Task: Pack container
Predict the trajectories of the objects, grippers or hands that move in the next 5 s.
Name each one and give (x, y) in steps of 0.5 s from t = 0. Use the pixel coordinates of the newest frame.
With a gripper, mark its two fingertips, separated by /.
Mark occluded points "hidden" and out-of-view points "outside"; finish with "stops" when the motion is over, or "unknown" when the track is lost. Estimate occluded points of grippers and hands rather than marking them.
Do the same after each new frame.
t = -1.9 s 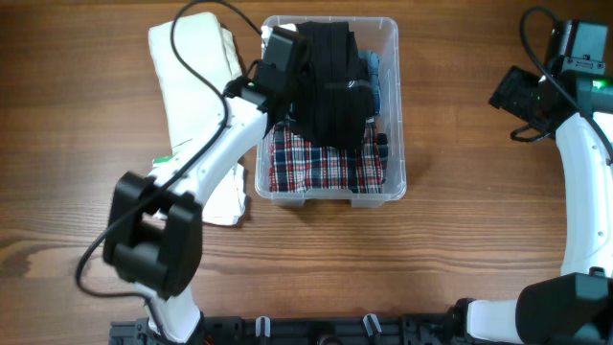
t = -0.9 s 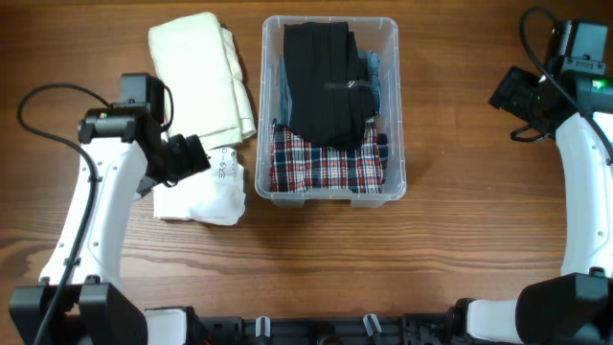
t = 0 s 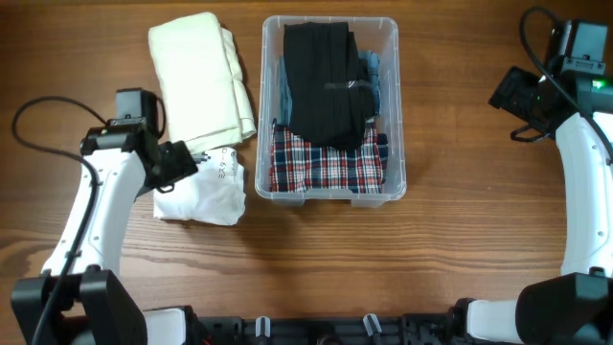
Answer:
white printed t-shirt: (199, 185) (199, 185) (199, 185) (198, 189) (207, 186) (282, 169) (340, 156) (335, 156) (329, 158) stops
robot's left gripper: (140, 190)/(185, 170) (146, 202)/(188, 180) (154, 202)/(194, 180) (170, 193)/(191, 182) (163, 159)/(166, 157) (288, 107)/(292, 106) (315, 148)/(319, 146) (298, 152)/(323, 140) (283, 142)/(315, 134) (309, 146)/(333, 143) (313, 127)/(342, 123)

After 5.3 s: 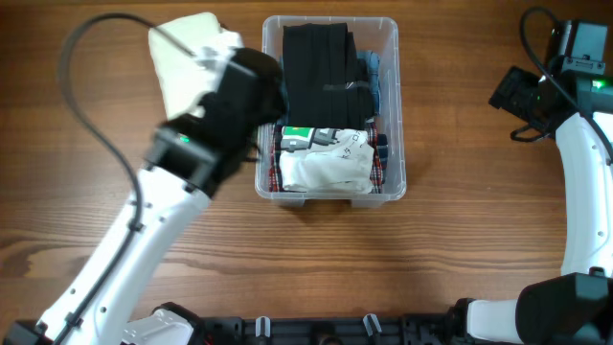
folded cream cloth: (201, 87) (201, 87) (201, 87) (201, 87) (199, 88) (228, 76) (282, 65) (338, 96) (332, 104) (332, 108) (331, 109)
robot's left gripper: (227, 95)/(267, 81) (130, 98)/(174, 74) (140, 95)/(180, 74) (164, 115)/(199, 96) (185, 103)/(187, 102) (166, 64)/(168, 62) (284, 52)/(286, 52) (342, 91)/(345, 90) (313, 118)/(317, 117) (279, 107)/(322, 104) (323, 43)/(323, 43)

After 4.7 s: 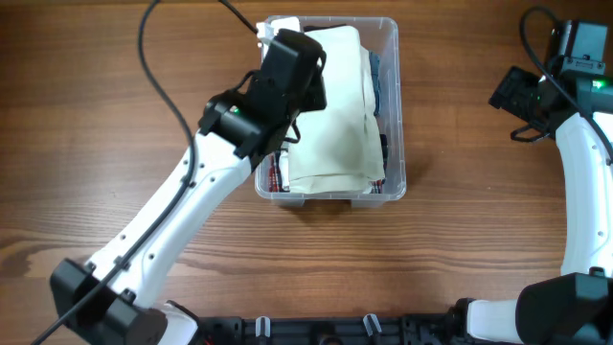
robot's left gripper: (300, 72)/(307, 72) (341, 27)/(341, 27) (344, 57)/(349, 57) (330, 69)/(332, 68) (326, 89)/(336, 88) (176, 98)/(239, 92) (102, 207)/(165, 205) (105, 228)/(169, 225) stops
robot's right gripper: (506, 96)/(557, 121) (506, 96)/(557, 121) (506, 96)/(557, 121) (506, 96)/(557, 121) (506, 96)/(557, 121) (506, 96)/(557, 121) (506, 96)/(557, 121) (506, 96)/(557, 121) (497, 92)/(548, 117) (556, 188)/outside (530, 217)/(596, 222)

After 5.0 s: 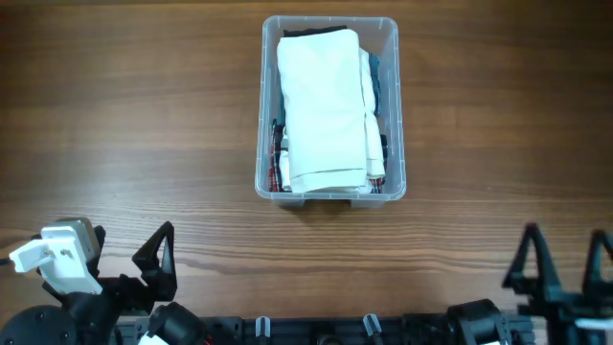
robot's left gripper: (104, 228)/(169, 225) (104, 228)/(169, 225) (104, 228)/(169, 225) (104, 228)/(169, 225) (104, 228)/(169, 225) (98, 265)/(156, 258) (140, 207)/(186, 203) (156, 172)/(210, 177) (168, 181)/(219, 186) (163, 182)/(214, 185) (163, 182)/(214, 185)
robot's right gripper: (530, 217)/(596, 222) (447, 170)/(503, 161) (432, 173)/(485, 166) (424, 180)/(474, 172) stops

